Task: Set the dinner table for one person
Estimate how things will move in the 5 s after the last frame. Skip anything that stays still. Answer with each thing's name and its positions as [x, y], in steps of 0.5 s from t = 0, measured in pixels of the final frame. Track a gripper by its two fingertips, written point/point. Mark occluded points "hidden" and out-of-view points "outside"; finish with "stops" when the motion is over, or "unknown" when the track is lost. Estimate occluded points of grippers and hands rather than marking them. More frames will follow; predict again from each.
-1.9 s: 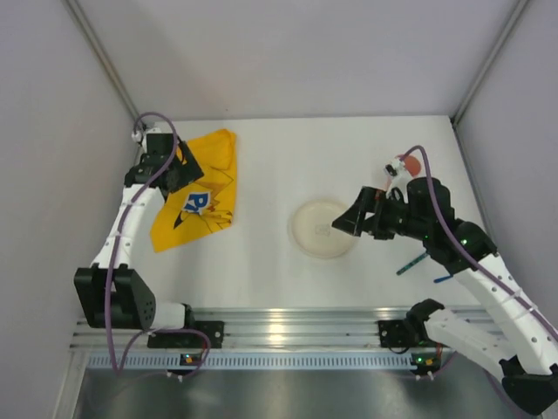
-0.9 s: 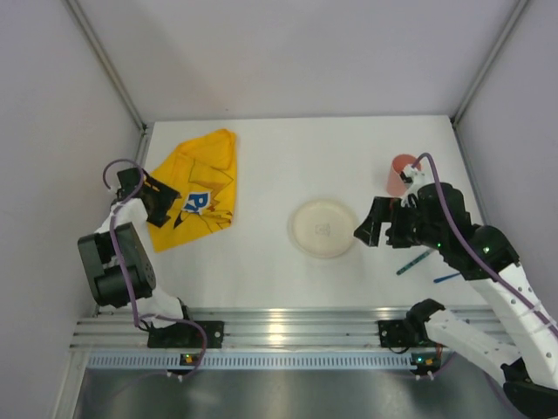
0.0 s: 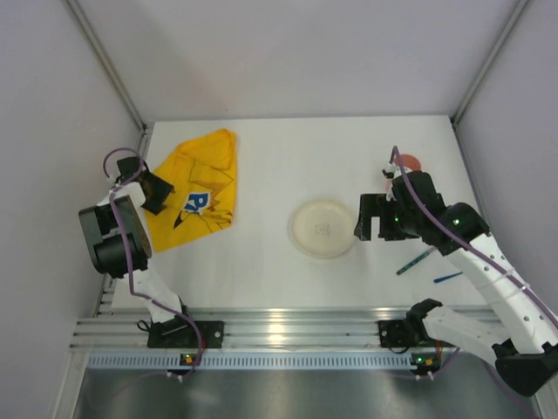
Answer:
yellow Pikachu placemat: [195, 189] [192, 189] [192, 189] [192, 189] [192, 187] [193, 185] [205, 162] [309, 160] [319, 161] stops
robot's left gripper: [165, 206]/[173, 192] [167, 196]/[169, 192] [170, 195]/[173, 189] [164, 200]/[170, 192] [167, 204]/[172, 198] [171, 196]/[171, 196] [228, 120]/[228, 120] [313, 182]/[337, 196] [260, 158]/[289, 159] [239, 162]/[263, 156] [243, 148]/[262, 140]
robot's right gripper: [356, 231]/[389, 229] [354, 230]/[386, 227] [355, 230]/[387, 227] [354, 230]/[387, 227] [354, 230]/[387, 227] [354, 230]/[387, 227] [353, 231]/[385, 227] [354, 234]/[385, 229] [351, 242]/[380, 239] [345, 240]/[375, 240] [334, 224]/[364, 223]

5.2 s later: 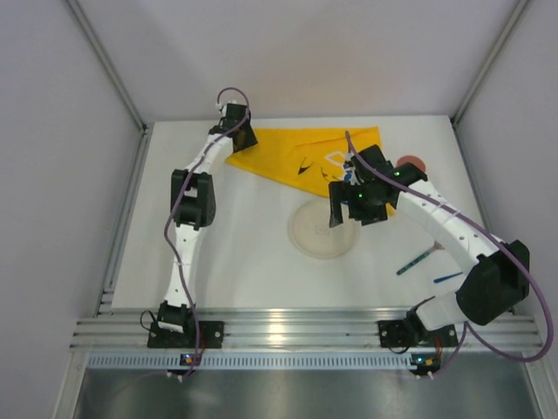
yellow Pikachu placemat: [319, 161] [309, 166] [300, 173] [308, 181] [303, 209] [303, 209] [303, 209] [303, 209] [299, 210] [292, 212] [290, 205]
cream round plate: [323, 228] [323, 228] [323, 228] [325, 232] [330, 245] stops
robot's left gripper: [245, 148]/[253, 144] [236, 170]/[236, 170] [235, 165]/[235, 165] [274, 241]/[279, 243] [237, 232]/[268, 234] [277, 213]/[305, 221] [287, 223]/[311, 236] [291, 221]/[293, 222] [232, 198]/[243, 200] [207, 212]/[238, 210] [227, 224]/[254, 220]
robot's right gripper: [332, 224]/[362, 223] [332, 231]/[361, 228] [330, 237]/[358, 234] [334, 247]/[361, 244] [332, 249]/[358, 245] [332, 248]/[358, 245] [334, 247]/[361, 245] [336, 250]/[364, 247] [336, 250]/[363, 247] [333, 252]/[360, 250] [320, 221]/[346, 219]

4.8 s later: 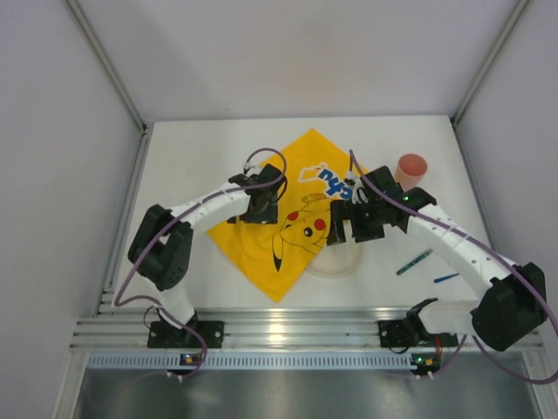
yellow Pikachu placemat: [294, 212] [286, 197] [287, 181] [287, 177] [300, 187] [306, 192] stops
cream round plate: [330, 245] [330, 245] [330, 245] [330, 245] [332, 253] [332, 261] [333, 262] [333, 215] [318, 178] [312, 176] [313, 176]
pink cup: [409, 175] [409, 175] [409, 175] [409, 175] [409, 175] [409, 175] [409, 175] [409, 175] [406, 172] [405, 172] [377, 149]
robot's left gripper: [235, 221]/[264, 221] [224, 205]/[250, 199] [224, 164]/[249, 158] [229, 208]/[255, 200] [238, 206]/[265, 199] [281, 249]/[307, 249] [307, 265]/[309, 265] [301, 208]/[301, 208] [282, 197]/[295, 194] [274, 194]/[286, 191] [273, 188]/[288, 184]
robot's right gripper: [329, 242]/[355, 239] [315, 217]/[341, 215] [306, 190]/[332, 191] [354, 199]/[354, 199] [362, 225]/[362, 225] [367, 241]/[367, 242] [361, 222]/[377, 226] [387, 162]/[412, 169] [385, 158]/[400, 162] [394, 165]/[395, 165] [364, 136]/[365, 137]

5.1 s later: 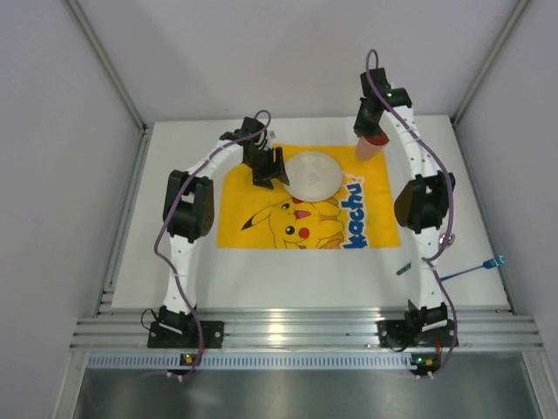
cream round plate: [313, 176] [313, 176] [313, 176] [318, 185] [312, 201] [307, 210] stops
spoon with green handle: [426, 253] [426, 253] [426, 253] [426, 253] [426, 253] [426, 253] [426, 253] [412, 210] [370, 208] [354, 207] [354, 207]
robot's left gripper: [273, 188]/[288, 184] [273, 189]/[288, 185] [275, 185]/[288, 181] [288, 188]/[289, 188] [280, 203]/[280, 203] [264, 224]/[283, 221] [263, 220]/[282, 217] [263, 215]/[281, 212] [256, 211]/[276, 208] [246, 217]/[266, 214] [252, 218]/[272, 216]
robot's right gripper: [361, 136]/[361, 137] [339, 146]/[360, 150] [347, 113]/[377, 121] [398, 177]/[429, 189] [401, 239]/[429, 256] [405, 246]/[423, 260] [419, 261]/[420, 261] [401, 205]/[402, 206] [362, 220]/[363, 220] [348, 215]/[365, 214] [432, 214]/[451, 226]

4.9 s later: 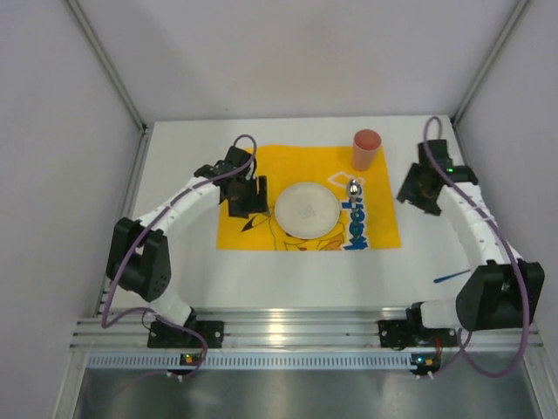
blue metallic fork: [471, 271] [471, 271] [473, 273] [467, 262] [398, 199] [382, 182] [383, 179] [350, 182] [264, 176] [256, 193] [255, 199]
robot's left gripper: [249, 217]/[269, 215] [267, 218]/[286, 217] [263, 218]/[282, 218] [256, 229]/[275, 229] [270, 222]/[289, 219] [334, 220]/[351, 220] [360, 225]/[376, 226] [364, 226]/[364, 226] [265, 197]/[265, 197] [250, 218]/[258, 213] [219, 216]/[236, 210]
robot's right gripper: [405, 203]/[425, 211] [460, 271]/[471, 287] [460, 277]/[464, 282] [455, 267]/[456, 268] [390, 193]/[390, 193] [370, 196]/[371, 196] [370, 202]/[371, 202] [356, 199]/[377, 213] [374, 199]/[401, 217] [373, 210]/[400, 228] [374, 212]/[401, 228]

